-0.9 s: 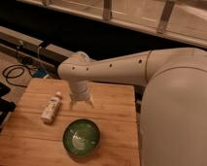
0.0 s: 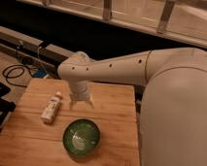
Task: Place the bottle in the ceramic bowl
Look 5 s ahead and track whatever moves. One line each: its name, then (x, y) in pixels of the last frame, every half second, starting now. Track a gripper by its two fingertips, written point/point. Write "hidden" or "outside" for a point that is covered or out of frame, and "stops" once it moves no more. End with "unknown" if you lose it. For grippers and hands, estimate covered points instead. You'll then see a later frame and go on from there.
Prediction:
robot's right gripper: (73, 109)/(93, 107) (74, 109)/(93, 107) (74, 109)/(94, 107) (75, 101)/(95, 99) (64, 83)/(83, 82) (63, 82)/(82, 81) (55, 88)/(73, 86) (42, 96)/(61, 95) (41, 99)/(59, 98) (42, 102)/(60, 100) (45, 106)/(62, 105)

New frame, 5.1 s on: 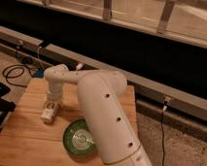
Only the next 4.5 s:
small white bottle: (52, 109) (51, 108) (49, 106) (52, 100) (61, 98) (72, 104) (75, 106) (75, 120) (74, 131) (75, 131)
robot's right gripper: (45, 108)/(62, 106) (47, 110)/(58, 109) (51, 109)/(52, 109) (50, 100)/(51, 100) (65, 100)/(66, 100) (75, 106)/(76, 106) (75, 106)/(76, 106) (75, 123)/(76, 123) (72, 131)/(79, 131) (66, 131)/(85, 130)

